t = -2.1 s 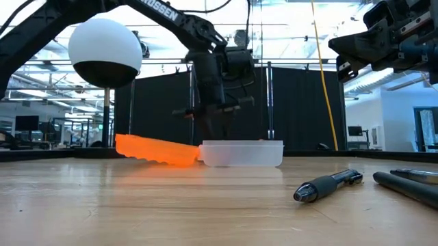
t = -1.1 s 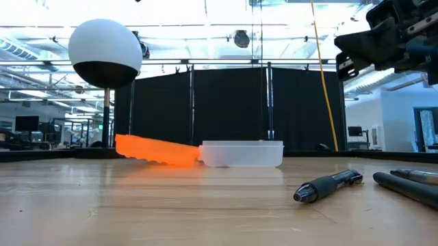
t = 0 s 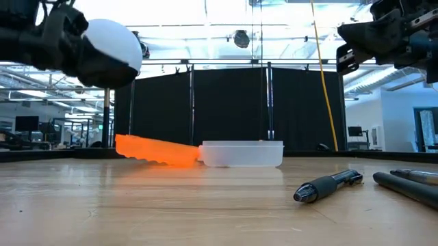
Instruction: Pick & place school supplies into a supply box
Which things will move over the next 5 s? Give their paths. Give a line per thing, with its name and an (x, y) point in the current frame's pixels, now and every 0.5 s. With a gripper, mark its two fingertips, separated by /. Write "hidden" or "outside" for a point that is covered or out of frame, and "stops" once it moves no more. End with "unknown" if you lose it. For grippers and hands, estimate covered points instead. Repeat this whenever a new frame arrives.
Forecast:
robot's left gripper: (129, 62)/(129, 62) (126, 78)/(125, 78) (128, 58)/(128, 58) (128, 71)/(128, 71) (127, 72)/(127, 72) (127, 72)/(127, 72) (127, 72)/(127, 72) (127, 74)/(127, 74) stops
robot's right gripper: (342, 27)/(342, 27) (293, 42)/(293, 42) (243, 38)/(245, 40) (230, 87)/(239, 91) (237, 118)/(247, 121) (242, 130)/(252, 132) (234, 129)/(244, 131) (246, 150)/(257, 152) (224, 149)/(235, 152) (232, 142)/(242, 145) (276, 77)/(285, 82)

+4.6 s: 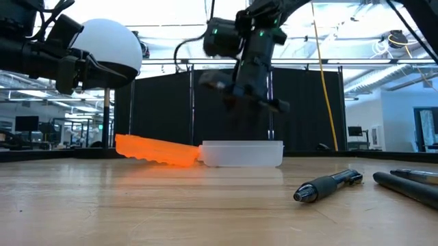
gray pen with black cap: (419, 176) (419, 176) (419, 176) (419, 176) (419, 176) (416, 173) (414, 169) (374, 135) (288, 94) (248, 105) hidden
robot's left gripper: (127, 77)/(127, 78) (127, 76)/(127, 77) (127, 72)/(127, 72) (128, 69)/(128, 69) (128, 71)/(128, 71) (127, 78)/(127, 78) stops
robot's right gripper: (232, 133)/(242, 136) (299, 63)/(309, 68) (388, 1)/(410, 7) outside outside outside outside (418, 126)/(422, 127) (257, 70)/(259, 72) (231, 109)/(232, 110) (233, 137)/(234, 138)

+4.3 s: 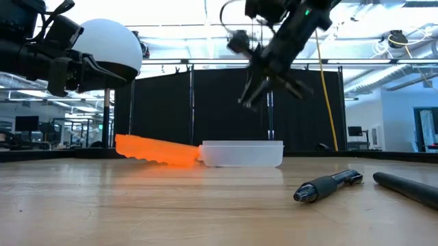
robot's left gripper: (127, 80)/(126, 80) (127, 79)/(126, 79) (127, 78)/(126, 79) (127, 77)/(127, 77) (127, 77)/(127, 78) (127, 79)/(126, 79) (128, 71)/(127, 71) (128, 69)/(128, 69) (126, 84)/(125, 83) (155, 51)/(155, 51) (244, 34)/(244, 34)
robot's right gripper: (242, 98)/(243, 99) (232, 132)/(233, 133) (236, 145)/(238, 146) (234, 154)/(239, 157) (229, 138)/(237, 142) (242, 46)/(245, 49) (258, 28)/(258, 28) (293, 40)/(293, 40) (318, 48)/(318, 48) (323, 64)/(323, 64) (327, 51)/(327, 51)

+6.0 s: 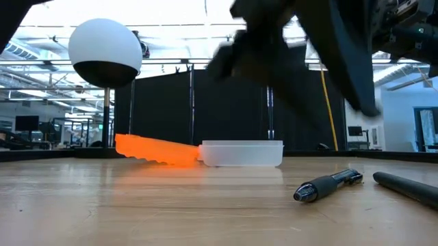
black retractable pen: (328, 185) (313, 181) (299, 177) (295, 176) (273, 91) (237, 77) (245, 92) hidden hidden hidden hidden
robot's left gripper: (332, 108)/(368, 92) (296, 172)/(333, 171) (259, 197)/(272, 202) (276, 196)/(282, 198) (284, 90)/(288, 89) (218, 76)/(221, 75) (238, 101)/(240, 100) (225, 147)/(228, 147) (222, 148)/(230, 147) (227, 99)/(238, 97) outside
robot's right gripper: (328, 21)/(328, 21) (328, 22)/(328, 22) (327, 27)/(327, 27) (327, 27)/(327, 27) (327, 29)/(327, 29) (327, 31)/(327, 31) (327, 32)/(327, 32) (327, 36)/(327, 36) (327, 36)/(327, 36) (327, 41)/(327, 41) (327, 44)/(327, 44)

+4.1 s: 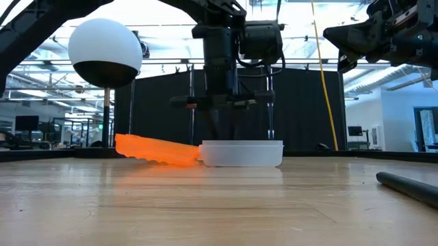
robot's left gripper: (221, 148)/(231, 148) (229, 60)/(239, 57) outside outside (113, 38)/(113, 38) (116, 60)/(115, 60) (116, 62)/(115, 62) (117, 53)/(117, 53) (118, 54)/(118, 54) (118, 57)/(118, 57) (118, 58)/(117, 58)
robot's right gripper: (327, 36)/(327, 36) (327, 43)/(327, 43) (327, 43)/(327, 43) (328, 25)/(328, 25) (329, 16)/(329, 16) (310, 61)/(310, 61) outside outside outside (352, 58)/(352, 58) (414, 58)/(434, 60)

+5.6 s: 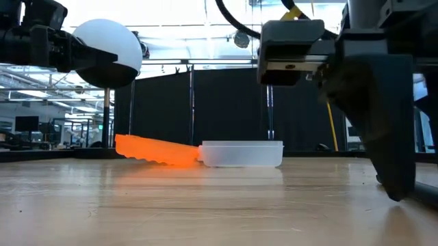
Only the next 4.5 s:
black marker: (413, 189) (417, 188) (380, 153) (342, 118) (252, 87) (245, 134) hidden hidden hidden hidden
robot's left gripper: (118, 56)/(117, 56) (118, 57)/(117, 57) (118, 59)/(117, 59) (117, 66)/(117, 66) (118, 65)/(117, 65) (118, 67)/(118, 67) (118, 70)/(117, 70) (118, 69)/(117, 69) (118, 48)/(117, 48) (117, 29)/(117, 28)
robot's right gripper: (411, 164)/outside outside outside (332, 108)/(336, 110) (243, 78)/(245, 79) (245, 134)/(246, 135) (246, 156)/(251, 158) (245, 115)/(253, 120) (233, 37)/(233, 37) outside

